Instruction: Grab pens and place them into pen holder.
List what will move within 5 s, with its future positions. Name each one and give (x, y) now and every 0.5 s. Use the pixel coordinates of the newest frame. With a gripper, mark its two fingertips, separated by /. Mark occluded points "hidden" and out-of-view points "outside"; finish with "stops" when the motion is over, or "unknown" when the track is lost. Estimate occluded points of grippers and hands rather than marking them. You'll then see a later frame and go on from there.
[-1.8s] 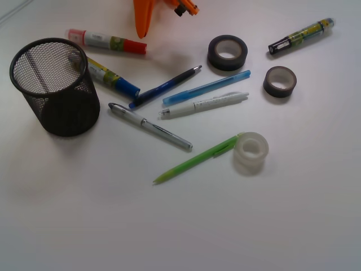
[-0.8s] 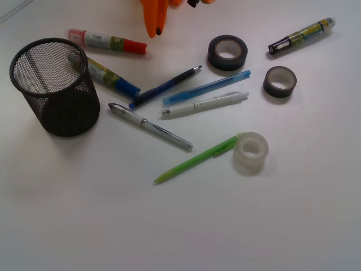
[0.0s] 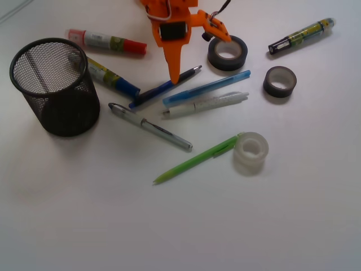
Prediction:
dark blue pen with black grip: (165, 87) (165, 87) (162, 71) (160, 55) (68, 33) (70, 69) (61, 73) (53, 77) (48, 79) stops
red-capped marker: (106, 42) (106, 42) (108, 37) (111, 32) stops
blue-capped marker: (104, 75) (104, 75) (74, 57) (43, 39) (42, 41) (45, 37) stops
gripper: (170, 64)/(172, 78) (169, 68)/(171, 83) (167, 78)/(167, 81) (160, 54)/(159, 56) (72, 44)/(67, 43) (70, 77)/(65, 75) (62, 55)/(54, 51) (51, 39)/(24, 19) (137, 80)/(119, 79) (148, 105)/(134, 116) (164, 111)/(154, 125)

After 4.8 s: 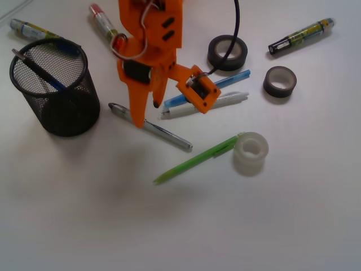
silver pen: (150, 125) (145, 131) (141, 136) (137, 139) (135, 139) (138, 117) (133, 86) (91, 43) (58, 18) (56, 51) (60, 98)
gripper: (157, 109)/(146, 122) (169, 112)/(159, 126) (166, 119)/(160, 126) (166, 121)/(154, 133) (136, 131)/(121, 142) (131, 130)/(127, 133) (128, 65)/(122, 66) (80, 36)/(73, 33) (57, 43)/(51, 40) (59, 48)/(33, 33) (142, 53)/(120, 38)

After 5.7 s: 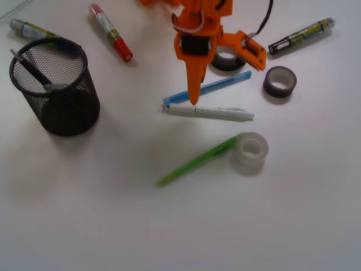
white pen: (207, 111) (208, 109) (210, 108) (143, 61) (60, 3) (59, 14) (57, 74) (56, 98) stops
light blue pen: (207, 88) (207, 81) (207, 75) (208, 71) (209, 69) (209, 69) (209, 69) (209, 69) (209, 69) (212, 73) (194, 50)
gripper: (200, 84)/(195, 99) (201, 95)/(196, 114) (204, 104)/(204, 107) (177, 82)/(174, 83) (58, 21)/(52, 18) (58, 36)/(52, 33) (66, 33)/(42, 18) (173, 30)/(165, 36) (190, 42)/(185, 53) (199, 64)/(196, 72) (197, 70)/(196, 72)

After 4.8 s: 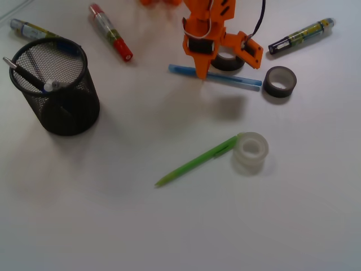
light blue pen: (215, 76) (162, 11) hidden (59, 59) (64, 84) stops
green pen: (200, 160) (200, 160) (200, 160) (200, 160) (200, 160) (200, 160) (200, 160) (200, 160) (200, 160) (198, 144) (195, 106)
clear tape roll: (251, 149) (251, 149) (251, 149) (251, 149) (251, 149) (251, 149) (251, 149) (251, 149) (250, 149) (234, 146) (196, 138)
gripper: (204, 73)/(203, 75) (145, 27)/(140, 25) (67, 1)/outside (57, 28)/(37, 16) (110, 50)/(87, 29) (184, 109)/(183, 119) (199, 127)/(203, 143) (203, 130)/(208, 146) (233, 178)/(221, 186) (234, 184)/(215, 189) (167, 157)/(146, 165)

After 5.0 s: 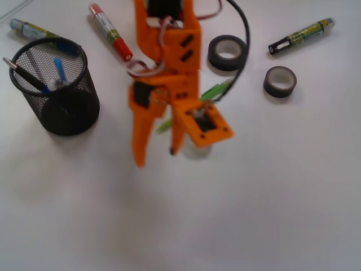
green pen: (195, 106) (195, 106) (195, 106) (195, 106) (195, 106) (195, 106) (195, 106) (214, 122) (194, 109) (121, 49) (55, 14)
clear tape roll: (196, 138) (196, 138) (196, 138) (196, 138) (196, 138) (196, 138) (196, 138) (254, 189) (268, 201) stops
gripper: (167, 157)/(146, 165) (199, 112)/(188, 125) (201, 120)/(187, 128) (192, 111)/(174, 114) (193, 92)/(176, 93) (215, 88)/(197, 87) (216, 105)/(200, 104) (215, 119)/(212, 119) (200, 101)/(197, 101) (132, 59)/(127, 59) (58, 25)/(53, 23)

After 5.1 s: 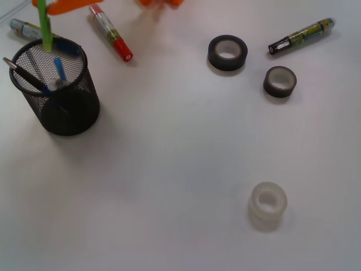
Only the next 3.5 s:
green pen: (42, 8) (33, 12) (53, 31) (66, 58) (67, 71) stops
gripper: (43, 15)/(39, 12) (33, 18)/(29, 15) (39, 27)/(18, 12) outside (154, 50)/(154, 50) (163, 37)/(163, 38) (161, 35)/(161, 36) unknown

